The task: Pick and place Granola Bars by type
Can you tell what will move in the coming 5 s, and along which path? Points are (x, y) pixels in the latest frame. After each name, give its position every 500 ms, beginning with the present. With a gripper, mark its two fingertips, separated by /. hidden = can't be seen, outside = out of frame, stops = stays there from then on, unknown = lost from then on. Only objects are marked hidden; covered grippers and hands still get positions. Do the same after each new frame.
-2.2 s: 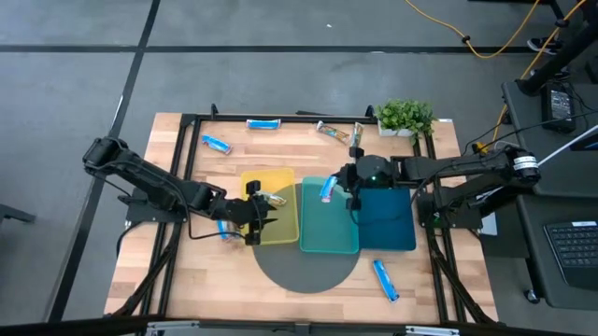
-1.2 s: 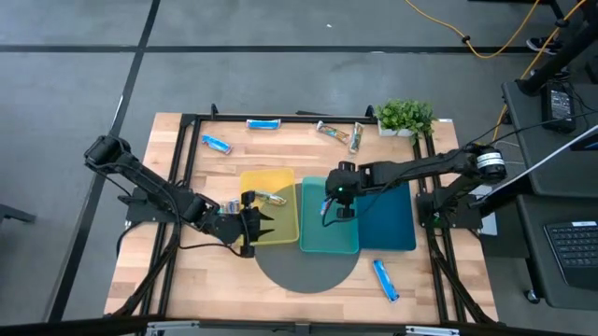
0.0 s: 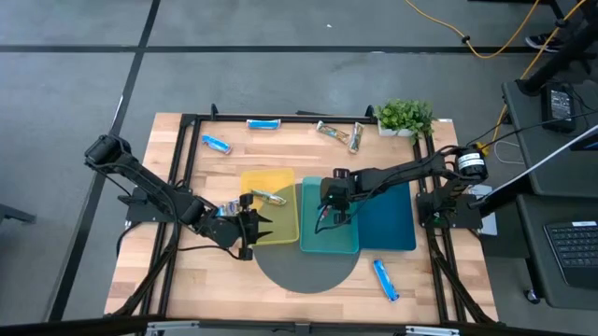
robot's left gripper: (273, 223)/(273, 231) (272, 222)/(272, 231) (264, 220)/(265, 228) (246, 216)/(248, 223) (224, 229)/(228, 237) (217, 219)/(224, 229) (212, 215)/(223, 226) (216, 213)/(227, 224) (215, 214)/(226, 225) (214, 221)/(225, 232) (215, 229)/(224, 240)
robot's right gripper: (332, 203)/(332, 197) (332, 201)/(333, 189) (331, 196)/(331, 184) (329, 190)/(332, 177) (323, 188)/(325, 174) (322, 193)/(324, 178) (322, 193)/(324, 179) (322, 195)/(324, 181) stops

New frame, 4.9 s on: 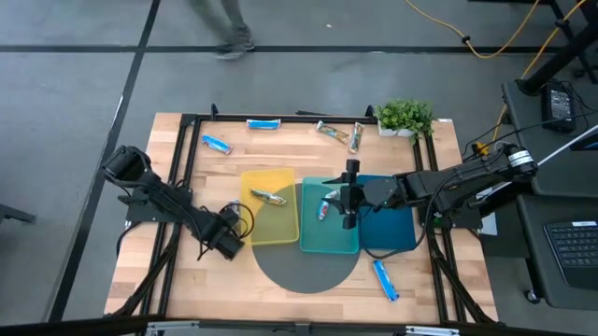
blue and white granola bar: hidden hidden (229, 224) (237, 222) (251, 216) (275, 218) (288, 224) (289, 228) stops
robot's left gripper: (215, 228)/(224, 240) (216, 234)/(219, 238) (216, 238)/(217, 239) (232, 234)/(233, 236) (250, 221)/(250, 223) (278, 225)/(279, 226) (288, 228)/(288, 230) (288, 230)/(289, 231) (288, 230)/(289, 232) (289, 233)/(289, 234) (282, 236)/(283, 243)
robot's right gripper: (322, 199)/(323, 184) (322, 199)/(323, 184) (322, 199)/(323, 185) (319, 195)/(321, 180) (317, 218)/(313, 203) (314, 218)/(310, 203) (313, 229)/(304, 208) (296, 235)/(286, 213) (292, 237)/(282, 217) (290, 232)/(286, 225) (289, 229)/(287, 226)

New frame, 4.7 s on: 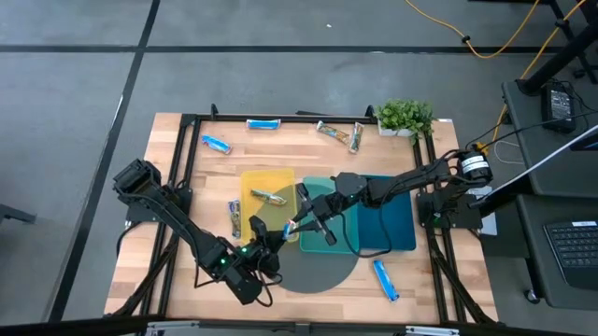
blue and white granola bar: (289, 230) (292, 232) (327, 210) (336, 201) (344, 191) (347, 190) (346, 196) hidden hidden hidden hidden
robot's left gripper: (288, 233)/(289, 235) (274, 238)/(276, 247) (264, 241)/(266, 250) (264, 240)/(266, 250) (266, 237)/(268, 246) (269, 230)/(271, 239) stops
robot's right gripper: (289, 231)/(287, 226) (293, 229)/(291, 226) (326, 208)/(325, 205) (337, 196)/(336, 192) (343, 187)/(344, 184) (347, 184)/(348, 182) (343, 191)/(344, 188) (337, 197)/(338, 194) (336, 199)/(337, 196) (335, 202)/(337, 199) (334, 207)/(338, 196)

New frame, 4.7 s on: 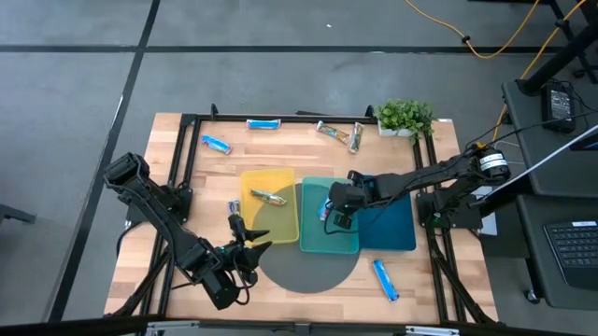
robot's right gripper: (335, 204)/(337, 198) (334, 203)/(338, 191) (341, 190)/(347, 177) (351, 195)/(357, 182) (359, 233)/(362, 218) (372, 266)/(377, 253) (386, 267)/(394, 256) (387, 275)/(396, 264) (380, 282)/(394, 266) (382, 282)/(391, 270) (387, 278)/(389, 276)

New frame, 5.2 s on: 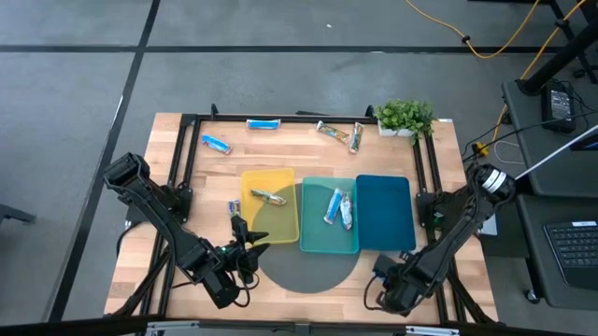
bright blue granola bar: hidden hidden (394, 237) (401, 211) (392, 211) (384, 214) (381, 217) (379, 221) stops
robot's left gripper: (269, 234)/(270, 243) (269, 234)/(270, 243) (269, 234)/(270, 243) (269, 234)/(269, 243) (271, 230)/(272, 239) (272, 229)/(272, 238) (272, 229)/(272, 238) (272, 231)/(272, 240) (264, 224)/(265, 233) (231, 208)/(236, 216) (226, 212)/(231, 219)
robot's right gripper: (386, 286)/(388, 284) (380, 271)/(381, 268) (396, 236)/(397, 234) (403, 209)/(404, 207) (388, 220)/(389, 219) (381, 215)/(382, 214) (382, 218)/(384, 216) (375, 219)/(380, 214) (355, 195)/(360, 186) (337, 188)/(340, 177) (337, 190)/(340, 178)

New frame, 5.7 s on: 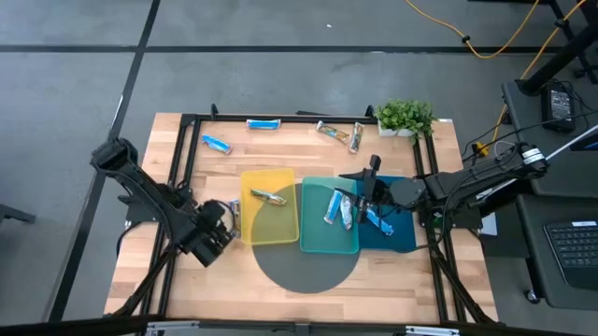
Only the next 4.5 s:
gold and silver granola bar: (235, 217) (235, 217) (235, 217) (235, 217) (233, 221) (234, 229) (240, 232) (247, 228) (254, 226) (256, 225)
robot's left gripper: (214, 214)/(223, 223) (224, 212)/(234, 221) (231, 211)/(240, 220) (228, 214)/(236, 223) (228, 220)/(232, 224) (228, 226)/(230, 229) (241, 233)/(242, 237) (248, 220)/(249, 224) (256, 223)/(258, 227) (257, 216)/(258, 220)

